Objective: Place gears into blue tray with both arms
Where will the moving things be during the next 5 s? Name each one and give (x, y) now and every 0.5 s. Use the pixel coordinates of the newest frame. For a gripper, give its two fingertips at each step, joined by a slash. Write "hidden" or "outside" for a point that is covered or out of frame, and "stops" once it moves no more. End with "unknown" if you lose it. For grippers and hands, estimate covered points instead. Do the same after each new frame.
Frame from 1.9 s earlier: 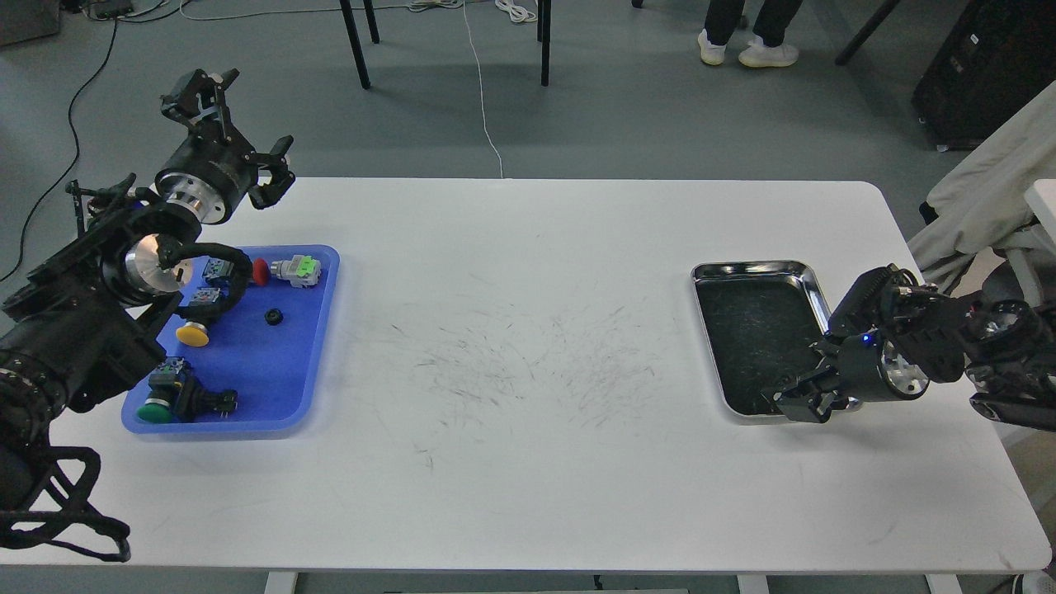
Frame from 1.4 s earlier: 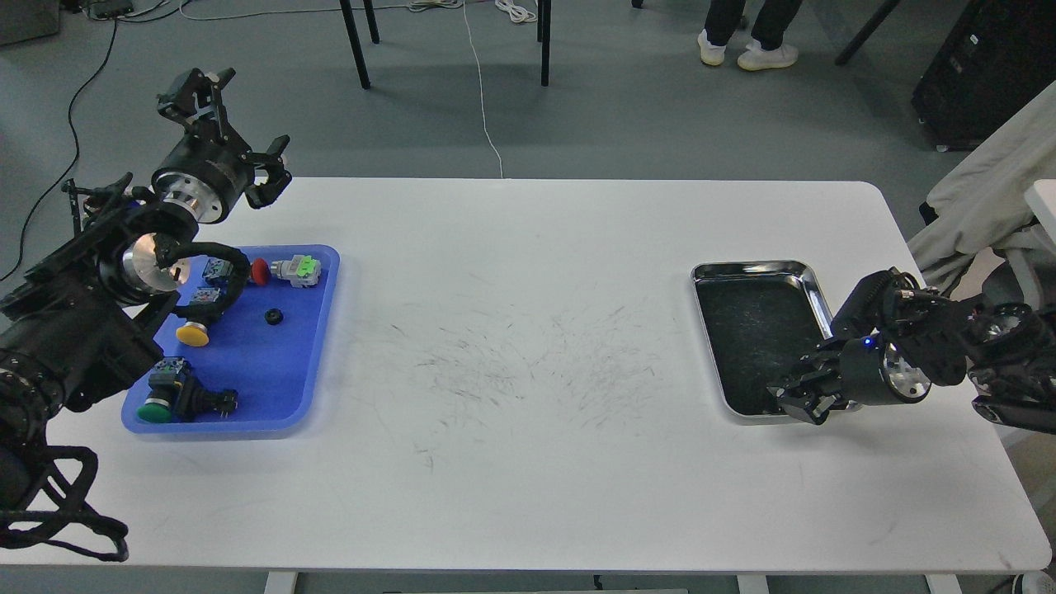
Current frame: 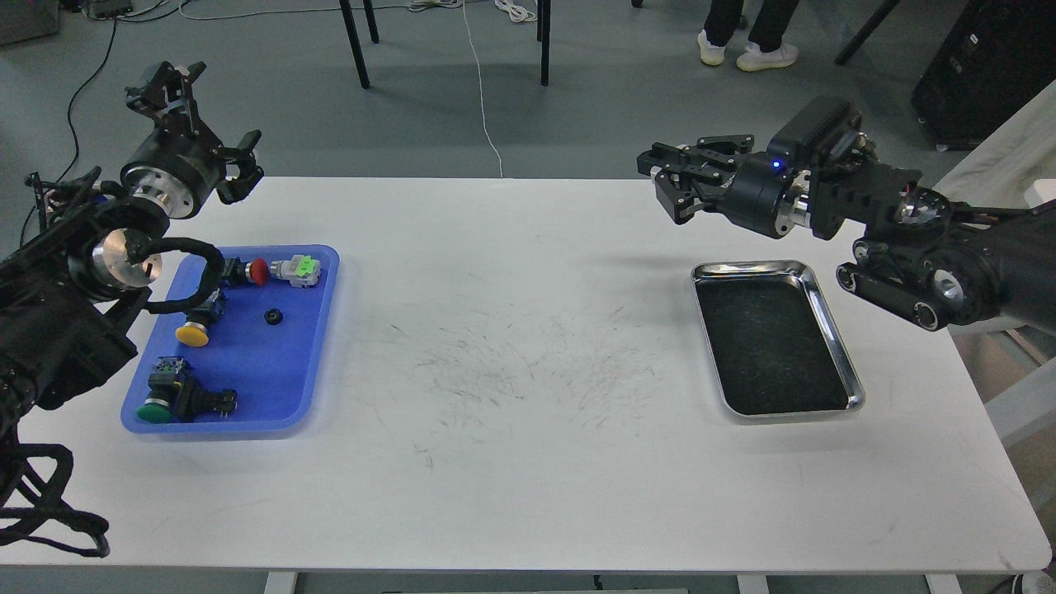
small black gear: (645, 163) (534, 214) (468, 293) (488, 332) (501, 347) (502, 362) (496, 352) (500, 382) (495, 373) (493, 291) (478, 325)
robot's left gripper: (204, 71)/(258, 131) (181, 63)/(236, 125) (165, 58)/(222, 121) (142, 51)/(201, 115) (128, 48)/(189, 112) (119, 45)/(181, 110) (104, 45)/(166, 111) (88, 38)/(151, 106) (81, 33)/(145, 101) (69, 29)/(133, 100) (50, 22)/(114, 95)
robot's right gripper: (657, 163)/(657, 163) (534, 207)/(534, 206) (444, 303)/(444, 302) (500, 330)/(500, 329) (504, 353)/(504, 352) (508, 368)/(508, 367) (497, 351)/(497, 350) (501, 391)/(502, 389) (503, 393)/(504, 393) (493, 283)/(494, 282) (498, 297)/(499, 297)

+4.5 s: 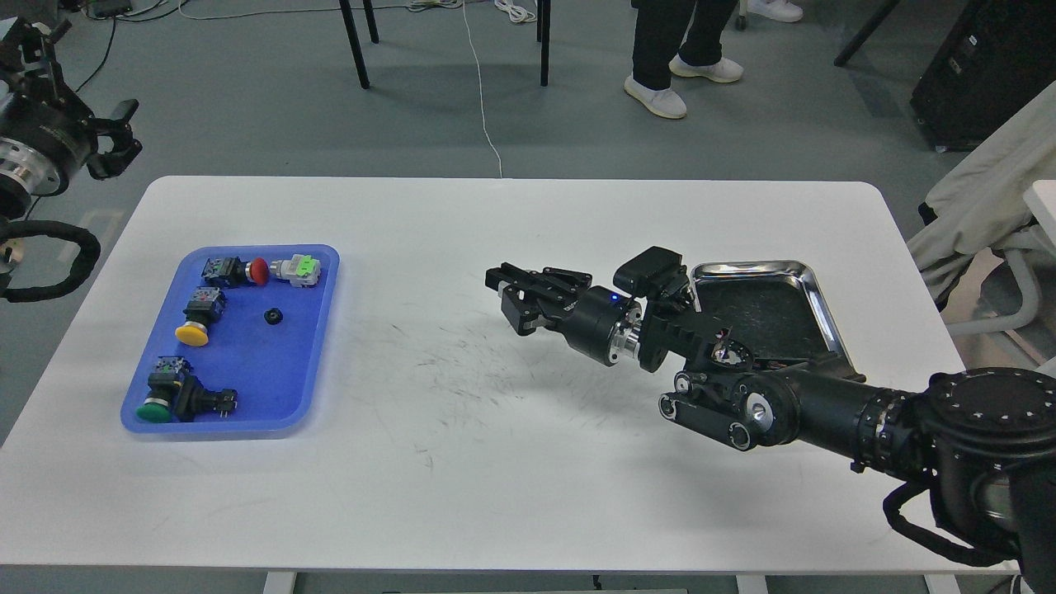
small black gear: (493, 279) (476, 330) (467, 387) (467, 411) (459, 392) (447, 380) stops
robot's left gripper: (67, 29)/(131, 99) (49, 22)/(114, 95) (39, 14)/(105, 89) (40, 14)/(106, 89) (41, 14)/(107, 89) (44, 16)/(109, 90) (62, 23)/(125, 96) outside/(131, 67) (170, 43)/(223, 106) (158, 66)/(215, 124) (267, 56)/(299, 124)
robot's right gripper: (496, 278)/(497, 278) (495, 302)/(496, 302) (465, 412)/(466, 412) (471, 413)/(472, 413) (456, 396)/(486, 389) (453, 353)/(488, 353) (451, 223)/(481, 245) (532, 113)/(548, 154) (592, 67)/(599, 115) (703, 28)/(685, 86) (834, 74)/(800, 132)

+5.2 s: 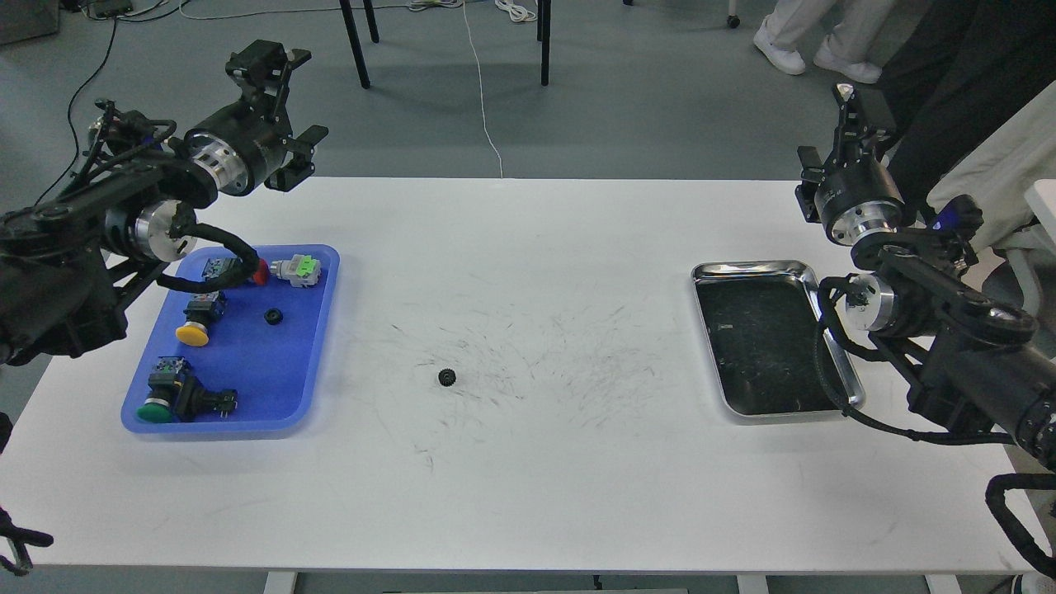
robot's left gripper: (302, 55)/(322, 125) outside/(314, 65) outside/(194, 43) (163, 81)/(210, 150) (309, 128)/(290, 185) (399, 161)/(352, 177) (424, 202)/(377, 204) (454, 333)/(421, 297) (477, 360)/(462, 328) (469, 381)/(454, 350) (456, 390)/(443, 364)
robot's right gripper: (841, 88)/(807, 145) (852, 96)/(817, 152) (852, 106)/(818, 161) (851, 119)/(819, 174) (854, 120)/(821, 174) (852, 120)/(820, 174) (838, 129)/(808, 185) (844, 141)/(822, 197) stops

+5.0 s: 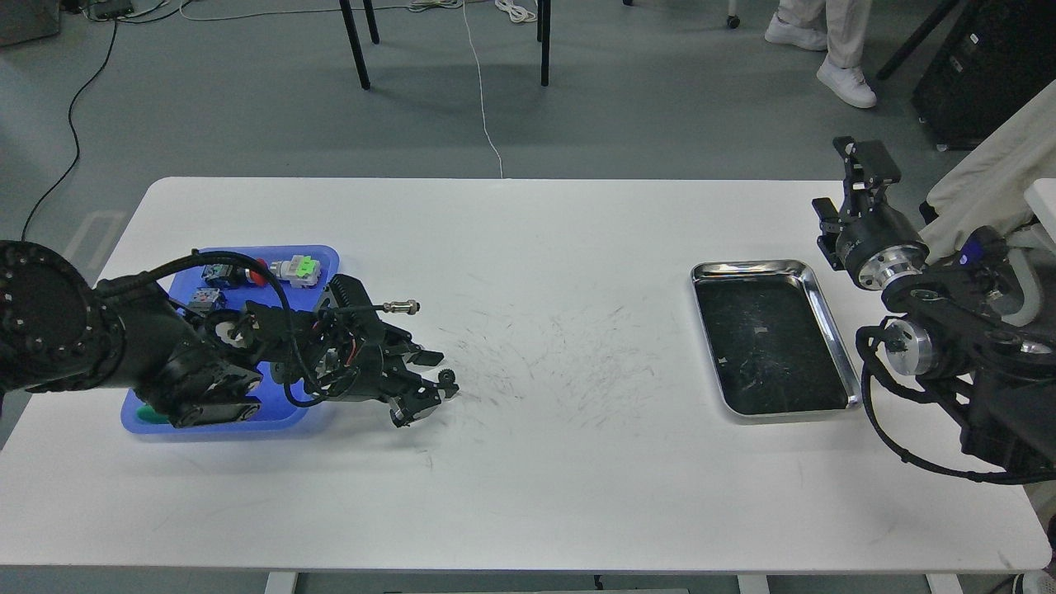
small black gear: (447, 376) (447, 373) (456, 374) (408, 342) (269, 318) (262, 343) (259, 349) (263, 347) stops
robot's left gripper: (456, 388)/(443, 363) (453, 377)/(444, 360) (464, 376)/(458, 364) (413, 337)/(408, 329) (274, 320)/(268, 312) (270, 344)/(264, 336) (268, 355)/(257, 343) (271, 343)/(250, 322) (217, 175)/(182, 170) outside/(118, 30) (201, 1)/(224, 63)
robot's right gripper: (843, 143)/(822, 198) (841, 147)/(822, 202) (841, 149)/(822, 204) (833, 155)/(817, 210) (830, 152)/(814, 206) (828, 152)/(813, 207) (828, 152)/(812, 207) (828, 152)/(813, 207) (844, 139)/(827, 196) (872, 117)/(851, 177) (893, 68)/(856, 132)

